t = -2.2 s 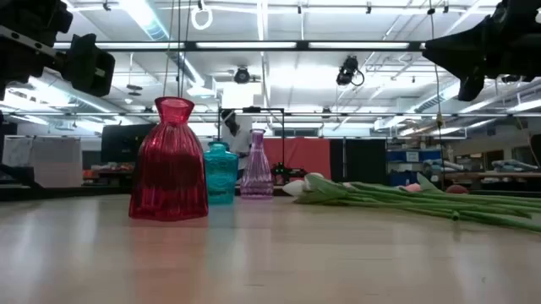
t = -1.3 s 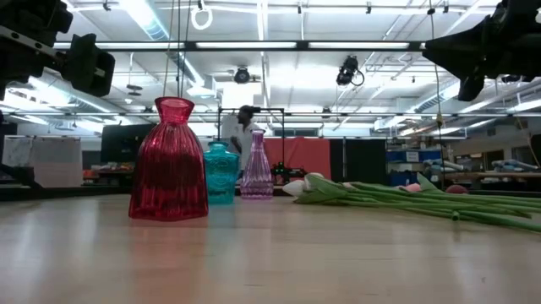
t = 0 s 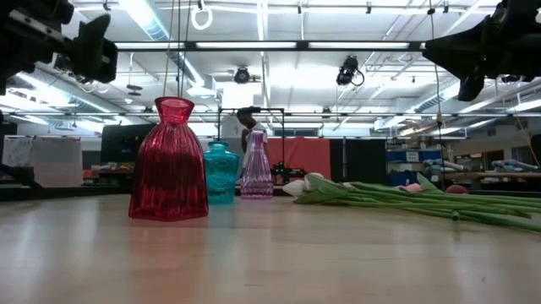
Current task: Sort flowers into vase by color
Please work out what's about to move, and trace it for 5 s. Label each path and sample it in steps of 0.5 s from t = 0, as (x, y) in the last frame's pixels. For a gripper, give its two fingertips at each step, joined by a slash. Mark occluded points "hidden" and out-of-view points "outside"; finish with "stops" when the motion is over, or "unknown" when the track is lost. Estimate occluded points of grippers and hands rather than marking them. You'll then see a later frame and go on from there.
white tulip: (372, 193) (372, 193) (372, 193) (372, 193) (372, 193) (372, 193) (364, 194) (339, 158) (306, 98) (273, 41) (270, 49)
white tulip: (362, 197) (362, 197) (362, 197) (362, 197) (362, 197) (362, 197) (356, 198) (347, 198) stops
robot's left gripper: (105, 15)/outside outside outside (141, 10)/outside (160, 53)/(151, 25) (163, 51)/(161, 28) (164, 55)/(164, 37) (165, 61)/(165, 42) stops
robot's right gripper: (425, 46)/(422, 54) (431, 26)/(428, 34) (429, 30)/(427, 36) (415, 98)/(414, 102) (370, 130)/(370, 135) (353, 182)/(356, 183) (363, 206)/(365, 205) (359, 166)/(359, 166) (277, 77)/(277, 77) (271, 44)/(271, 44) (268, 46)/(269, 46)

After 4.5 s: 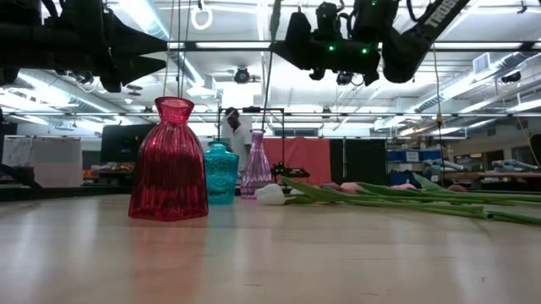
white tulip: (273, 41) (270, 49) (268, 65) (270, 103) stops
white tulip: (343, 198) (343, 198) (343, 198) (343, 198) (343, 198) (343, 198) (333, 186) (307, 157) (281, 127) (247, 30) (255, 11)
white tulip: (374, 202) (374, 202) (374, 202) (374, 202) (374, 202) (374, 202) (371, 202) (365, 203) (359, 203) stops
robot's right gripper: (271, 44)/(271, 44) (268, 46)/(269, 46) (261, 76)/(262, 77) (265, 106)/(271, 109) (293, 119)/(296, 120) (339, 167)/(337, 167) (354, 196)/(352, 192) (356, 199)/(356, 199) (280, 132)/(280, 132) (248, 26)/(249, 26) (244, 12)/(244, 13)

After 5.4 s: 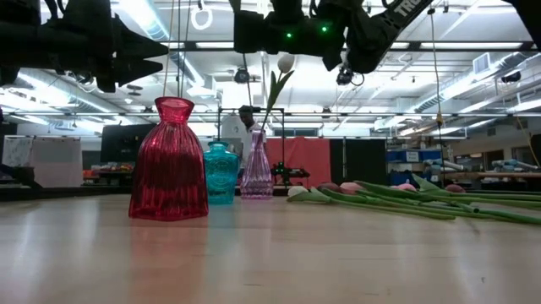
white tulip: (239, 22) (243, 49) (249, 83) (255, 100) stops
pink tulip: (463, 194) (463, 194) (463, 194) (463, 194) (463, 194) (463, 194) (463, 194) (462, 196) (457, 198) (454, 198) (450, 198)
robot's right gripper: (237, 28)/(238, 28) (242, 66)/(243, 66) (248, 95)/(254, 94) (264, 112)/(271, 112) (313, 164)/(319, 165) (354, 190)/(358, 189) (432, 172)/(433, 169) (447, 195)/(450, 193) (439, 191)/(443, 190) (447, 202)/(450, 199) (441, 209)/(445, 206)

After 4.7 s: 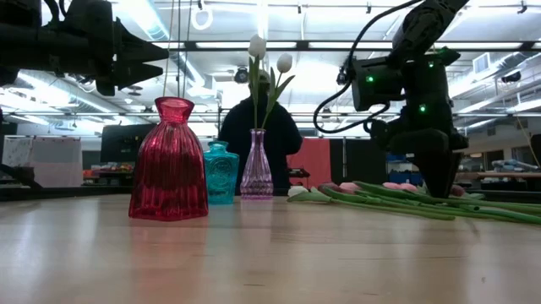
pink tulip: (453, 198) (448, 198) (374, 149) (318, 116) (263, 82) (223, 65) (234, 84) stops
pink tulip: (470, 199) (463, 200) (445, 199) stops
pink tulip: (435, 202) (431, 202) (419, 201) stops
dark red tulip: (500, 202) (499, 203) (478, 202) stops
robot's right gripper: (439, 203)/(444, 200) (441, 208)/(443, 207) (379, 146)/(379, 147) (235, 30)/(235, 30) (216, 21)/(217, 22) (220, 81)/(222, 82) (242, 98)/(246, 101) (308, 112)/(310, 113) (431, 181)/(436, 175) (442, 190)/(447, 186) (443, 200)/(444, 199)

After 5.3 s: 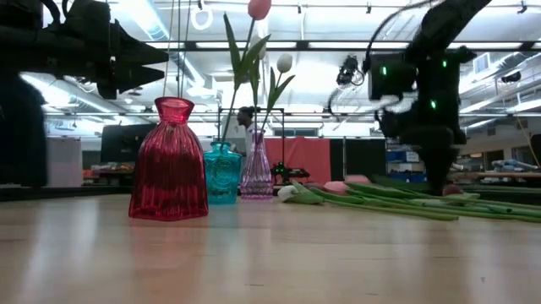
pink tulip: (237, 84) (237, 84) (237, 84) (231, 84) (220, 82) (189, 81) (190, 84) (215, 84) (224, 86) (227, 86) (231, 86)
pink tulip: (429, 192) (338, 99) (312, 34) (274, 31) (242, 32) (237, 44) (232, 44) (222, 75) (231, 85) (234, 86) (235, 86)
teal glass vase: (221, 174) (221, 174) (221, 174) (221, 174) (215, 174) (188, 174) (198, 175) (216, 175) (227, 175) stops
robot's right gripper: (435, 189)/(435, 189) (342, 105)/(342, 105) (306, 40)/(307, 41) (268, 30)/(268, 31) (239, 25)/(239, 26) (235, 44)/(235, 44) (229, 40)/(229, 40) (215, 71)/(215, 71) (224, 99)/(230, 104) (272, 118)/(276, 122) (362, 157)/(364, 160)

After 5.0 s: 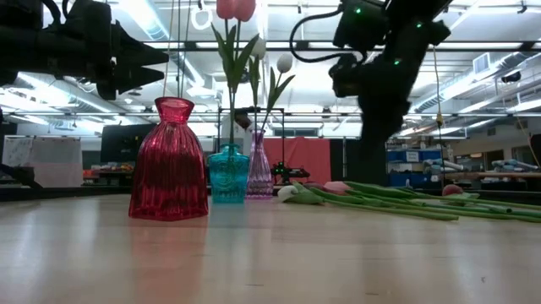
dark red tulip: (402, 198) (402, 198) (402, 198) (398, 178) (396, 134) (385, 107) (361, 59) (358, 8) hidden (209, 2) (211, 3)
pink tulip: (419, 201) (419, 201) (418, 201) (393, 174) (372, 130) (387, 135) (370, 163) (345, 181) (325, 185) stops
white tulip: (353, 204) (353, 204) (353, 204) (348, 205) (340, 207) stops
dark red tulip: (402, 202) (402, 202) (402, 202) (392, 200) (380, 199) (385, 199) stops
dark red tulip: (473, 201) (473, 201) (473, 201) (464, 190) (461, 176) (483, 188) (497, 199) stops
robot's left gripper: (163, 75)/(168, 58) (163, 74)/(168, 57) (163, 74)/(168, 57) (163, 74)/(168, 57) (163, 74)/(168, 57) (163, 74)/(168, 57) (163, 75)/(168, 58) (163, 75)/(168, 58) (160, 65)/(132, 42) (165, 79)/(131, 50) (185, 79)/(156, 52)
robot's right gripper: (362, 157)/(364, 160) (419, 178)/(423, 181) (436, 211)/(438, 210) (425, 185)/(425, 185) (409, 129)/(409, 129) (406, 116)/(406, 116) (346, 57)/(346, 57) outside outside outside outside

